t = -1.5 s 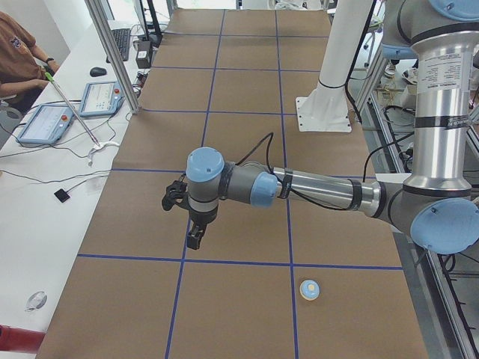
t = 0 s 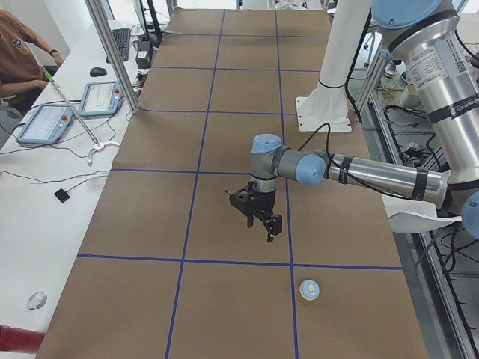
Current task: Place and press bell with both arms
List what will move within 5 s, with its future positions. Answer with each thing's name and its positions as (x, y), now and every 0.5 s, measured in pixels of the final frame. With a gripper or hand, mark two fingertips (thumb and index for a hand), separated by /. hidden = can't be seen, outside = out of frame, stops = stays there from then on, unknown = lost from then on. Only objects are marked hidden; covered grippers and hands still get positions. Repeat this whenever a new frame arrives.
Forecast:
small blue bell with cream button: (310, 289) (310, 289) (310, 289) (310, 289) (310, 289) (310, 290) (310, 290) (311, 291) (312, 291) (315, 293) (319, 296)
human hand on the right: (57, 63)/(61, 65) (56, 63)/(60, 65) (56, 64)/(60, 66) (55, 64)/(59, 66) (54, 64)/(59, 67) (49, 64)/(54, 67) (44, 64)/(49, 67) outside outside outside outside
robot's left gripper: (269, 241)/(251, 228) (292, 254)/(269, 248) (312, 266)/(286, 267) (318, 271)/(292, 275) (313, 276)/(289, 280) (316, 282)/(292, 286) (323, 282)/(299, 287) (326, 282)/(303, 288) (328, 287)/(304, 293) (329, 291)/(305, 296) (327, 299)/(311, 303)

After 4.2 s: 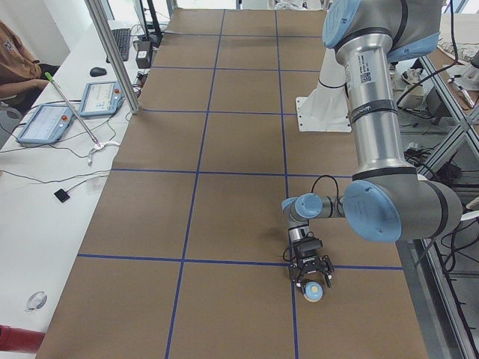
small blue bell with cream button: (313, 292) (316, 294) (320, 297) (306, 294) (273, 285) (234, 252) (193, 213) (170, 175) (189, 136) (200, 111) (207, 102)
robot's left gripper: (328, 288)/(304, 294) (329, 294)/(307, 299) (329, 301)/(312, 305) (334, 304)/(316, 308) (288, 296)/(270, 296) (225, 268)/(210, 264) (179, 228)/(169, 220) (164, 181)/(162, 171) (185, 134)/(187, 124) (193, 114)/(198, 106) (202, 103)/(207, 96)

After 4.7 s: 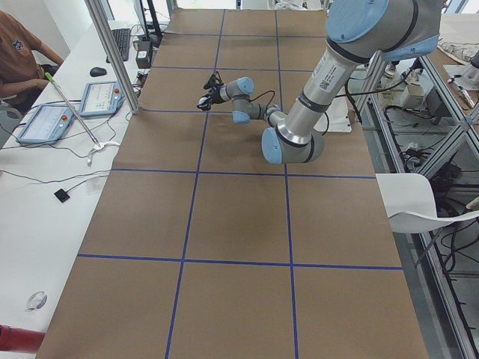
small blue bell with cream button: (204, 103) (211, 100) (216, 98) (218, 100) (219, 101) stops
robot's left gripper: (198, 107)/(202, 99) (206, 103)/(210, 96) (212, 101)/(216, 93) (212, 103)/(217, 95) (213, 103)/(218, 95) (213, 102)/(220, 91) (203, 95)/(210, 84) (185, 101)/(192, 89) (171, 128)/(180, 115) (160, 157)/(172, 143) (167, 178)/(179, 162)
robot's right gripper: (240, 7)/(240, 1) (240, 7)/(240, 2) (240, 7)/(240, 2) (240, 7)/(240, 2) (240, 7)/(240, 2) (240, 7)/(240, 2) (237, 6)/(237, 0) (231, 7)/(229, 2) (218, 24)/(218, 19) (217, 46)/(218, 40) (220, 70)/(221, 62)

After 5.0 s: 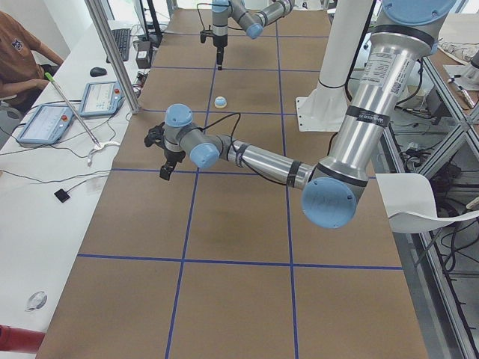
robot's left gripper: (167, 179)/(179, 163) (171, 186)/(184, 170) (171, 186)/(183, 170) (171, 186)/(183, 170) (171, 186)/(184, 170) (171, 186)/(183, 170) (170, 186)/(183, 170) (162, 199)/(178, 183) (159, 231)/(176, 212) (175, 252)/(189, 229) (187, 263)/(198, 238)
robot's right gripper: (220, 71)/(221, 63) (217, 90)/(219, 82) (217, 95)/(218, 92) (218, 94)/(218, 94) (219, 97)/(219, 97) (218, 97)/(218, 97) (211, 84)/(212, 82) (211, 54)/(215, 48) (215, 24)/(217, 18) (227, 11)/(228, 5) (235, 10)/(236, 3)

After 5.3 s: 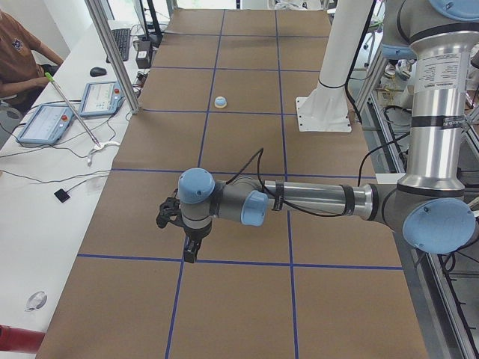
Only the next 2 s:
robot's left gripper: (193, 258)/(204, 233) (203, 260)/(212, 234) stops

